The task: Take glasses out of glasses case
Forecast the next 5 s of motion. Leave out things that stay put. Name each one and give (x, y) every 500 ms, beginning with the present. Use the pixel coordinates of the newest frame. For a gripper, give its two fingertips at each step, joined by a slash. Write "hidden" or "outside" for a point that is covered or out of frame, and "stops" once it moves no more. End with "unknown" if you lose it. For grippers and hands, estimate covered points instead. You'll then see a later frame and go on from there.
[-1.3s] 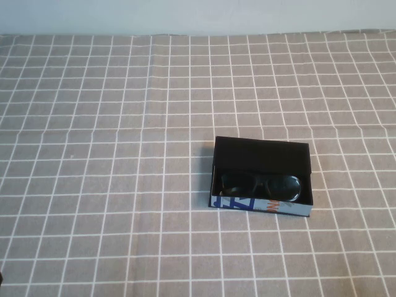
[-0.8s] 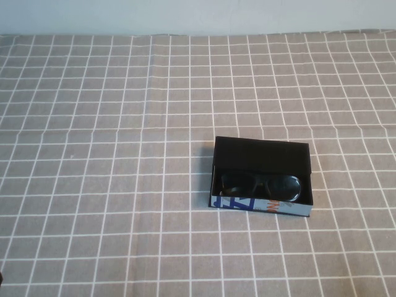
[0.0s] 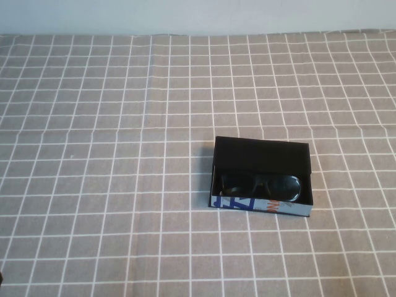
black-framed glasses: (260, 186) (260, 186) (260, 186) (260, 186) (260, 186) (261, 189) (262, 192) (262, 194) (262, 195) stops
black glasses case with printed front: (261, 176) (261, 176) (261, 176) (261, 176) (261, 176) (262, 179) (263, 182) (263, 186) (262, 191) (260, 192) (260, 189)
robot's right gripper: outside outside outside outside (358, 131)/(358, 131) (283, 173)/(291, 155) (270, 186)/(278, 166) (266, 188)/(274, 169) (266, 184)/(272, 171) (269, 180)/(271, 174) (258, 188)/(263, 170)

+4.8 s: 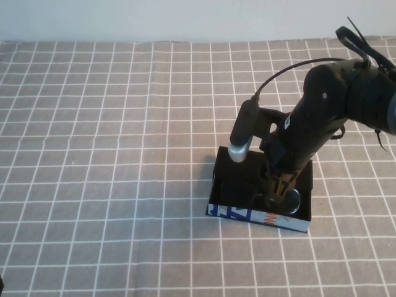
black-framed glasses: (260, 197) (260, 197) (260, 198) (269, 173) (333, 122) (363, 197) (358, 212) (354, 218) stops
robot's right gripper: (263, 183)/(268, 167) (254, 200)/(258, 181) (258, 195)/(261, 185) (260, 177)/(260, 177) (326, 114)/(327, 114) (377, 183)/(377, 183) (369, 202)/(370, 203) (370, 190)/(381, 191) outside outside outside

